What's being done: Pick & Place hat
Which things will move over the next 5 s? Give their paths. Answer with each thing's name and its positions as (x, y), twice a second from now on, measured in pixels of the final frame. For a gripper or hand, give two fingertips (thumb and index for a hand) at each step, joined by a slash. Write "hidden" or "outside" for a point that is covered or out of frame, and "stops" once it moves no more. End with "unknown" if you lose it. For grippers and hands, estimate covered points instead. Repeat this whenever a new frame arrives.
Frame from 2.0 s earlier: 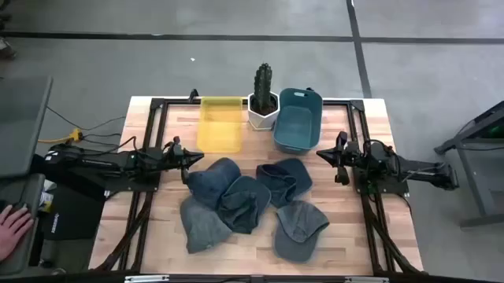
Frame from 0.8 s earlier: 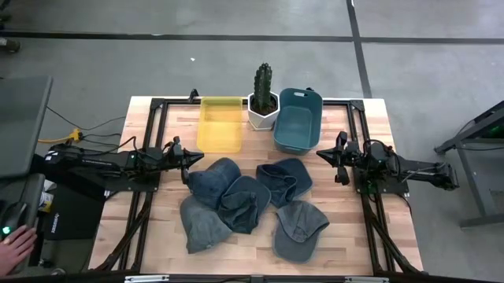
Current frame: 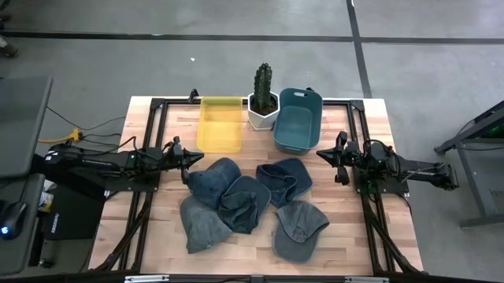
robot's left gripper: (204, 157)/(204, 157) (204, 157)/(204, 157) (204, 157)/(204, 157) (204, 157)/(204, 157) (204, 157)/(204, 157) (204, 156)/(204, 156) (205, 159)/(205, 159) (201, 142)/(202, 144) (193, 129)/(197, 138) (194, 130)/(198, 138) (197, 138)/(202, 145)

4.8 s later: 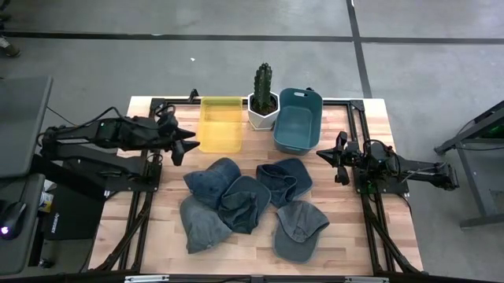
robot's left gripper: (196, 135)/(200, 142) (200, 150)/(206, 156) (203, 161)/(212, 166) (206, 166)/(216, 174) (203, 174)/(215, 184) (199, 174)/(210, 186) (201, 174)/(211, 186) (204, 180)/(208, 184) (205, 182)/(205, 182) (204, 180)/(204, 180) (201, 176)/(201, 176)

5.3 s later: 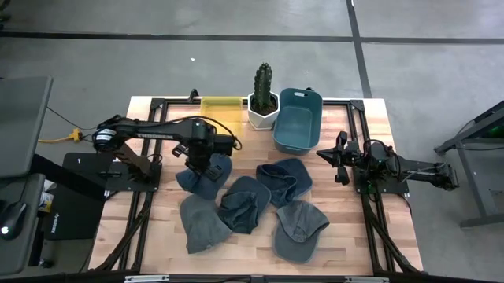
blue baseball cap: (206, 175) (215, 158) (220, 133) (221, 118) (222, 121) stops
human hand: outside outside outside (201, 281)/(191, 280) (207, 279)/(198, 275) (210, 280)/(202, 273) (209, 280)/(201, 275) outside outside outside outside
robot's left gripper: (198, 173)/(198, 173) (208, 157)/(208, 157) (213, 133)/(213, 133) (217, 121)/(217, 121) (219, 123)/(219, 123) (219, 124)/(219, 124) (216, 123)/(224, 124) (216, 124)/(226, 125) (223, 151)/(233, 154) (226, 175)/(233, 181) (218, 192)/(222, 201)

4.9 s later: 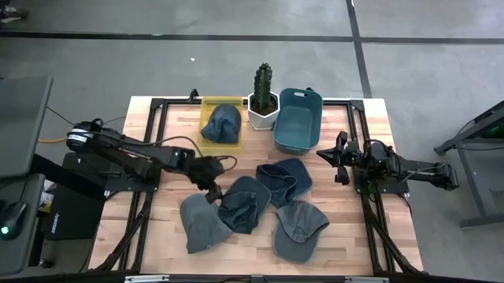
slate blue baseball cap: (243, 204) (243, 204) (243, 204) (244, 204) (245, 208) (250, 198) (244, 178) (242, 171) (243, 172) (241, 171) (239, 169)
robot's left gripper: (219, 190)/(223, 199) (222, 193)/(225, 202) (226, 195)/(229, 204) (229, 198)/(231, 206) (231, 202)/(231, 202) (236, 194)/(236, 194) (228, 172)/(228, 172) (225, 168)/(225, 168) (229, 172)/(229, 172) (227, 170)/(227, 170) (226, 166)/(226, 166)
robot's right gripper: (317, 153)/(317, 153) (317, 153)/(317, 153) (317, 153)/(317, 153) (317, 153)/(317, 153) (317, 153)/(317, 153) (317, 153)/(317, 153) (318, 147)/(318, 147) (319, 147)/(319, 147) (318, 151)/(318, 151) (313, 157)/(312, 153) (288, 160)/(287, 151)

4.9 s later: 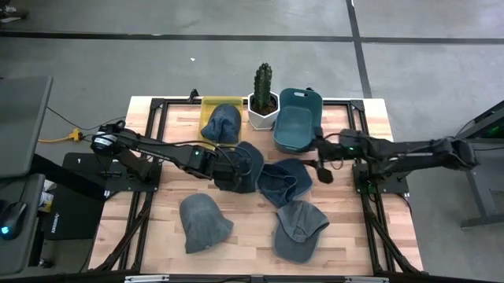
slate blue baseball cap: (239, 168) (243, 171) (246, 172) (247, 173) (247, 173) (248, 174) (248, 174) (249, 173) (248, 171) (245, 165) (240, 149)
robot's left gripper: (227, 167)/(227, 167) (226, 165)/(226, 165) (229, 167)/(229, 167) (229, 167)/(229, 167) (230, 165)/(230, 165) (234, 164)/(234, 164) (237, 163)/(237, 163) (241, 160)/(241, 160) (240, 156)/(241, 159) (215, 144)/(220, 153) (197, 133)/(204, 140)
robot's right gripper: (294, 161)/(293, 152) (268, 159)/(267, 150) (259, 164)/(256, 155) (255, 156)/(253, 147) (253, 165)/(250, 156) (250, 166)/(247, 159) (250, 171)/(247, 160) (249, 167)/(248, 163) (248, 162)/(248, 161) (247, 153)/(247, 153) (253, 143)/(253, 142)

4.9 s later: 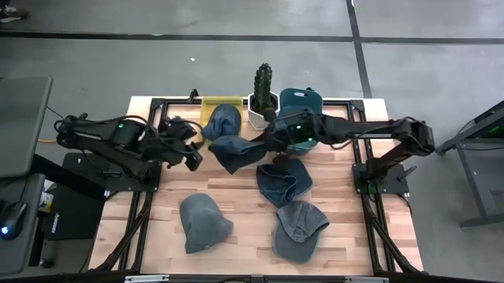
slate blue baseball cap: (239, 153) (245, 134) (253, 127) (255, 127) (257, 129) (259, 132) (260, 133) (260, 133) (259, 128) (256, 119) (242, 118)
robot's left gripper: (198, 134)/(205, 142) (207, 133)/(213, 141) (224, 135)/(227, 144) (227, 125)/(230, 135) (237, 115)/(240, 125) (254, 123)/(254, 134) (260, 126)/(260, 130) (260, 125)/(260, 125) (258, 116)/(258, 116) (250, 101)/(250, 101) (240, 96)/(240, 96)
robot's right gripper: (251, 144)/(251, 144) (268, 129)/(268, 128) (281, 124)/(281, 123) (283, 124)/(283, 123) (282, 128)/(282, 127) (281, 129)/(281, 128) (281, 129)/(281, 129) (280, 131)/(281, 126) (285, 125)/(287, 112) (289, 131)/(289, 115) (302, 129)/(301, 112)

